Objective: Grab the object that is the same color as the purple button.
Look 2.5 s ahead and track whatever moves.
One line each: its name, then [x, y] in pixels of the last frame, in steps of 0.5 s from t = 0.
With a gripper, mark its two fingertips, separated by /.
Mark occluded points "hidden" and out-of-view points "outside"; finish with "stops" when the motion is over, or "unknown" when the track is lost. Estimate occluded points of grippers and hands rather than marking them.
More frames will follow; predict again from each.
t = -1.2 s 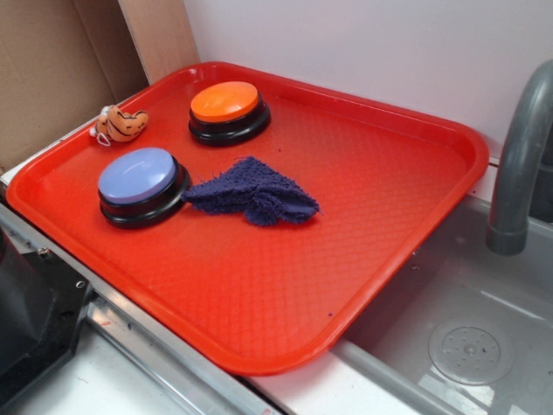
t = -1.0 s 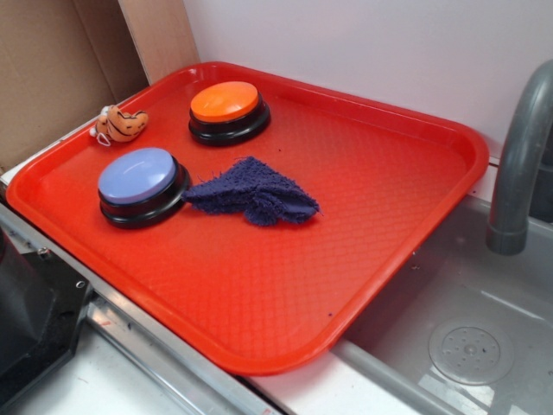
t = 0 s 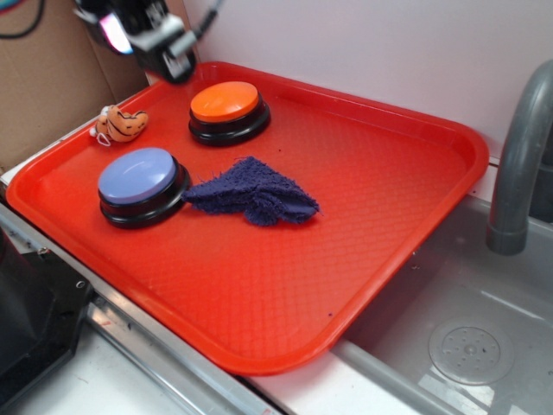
dark purple cloth: [253, 193] [253, 193] [254, 195] [255, 195] [254, 193] [245, 181]
robot's right gripper: [129, 57]/[176, 77] [203, 110]/[230, 135] [239, 176]/[254, 208] [245, 190]/[254, 219] [235, 195]/[245, 218] [224, 191]/[240, 206]

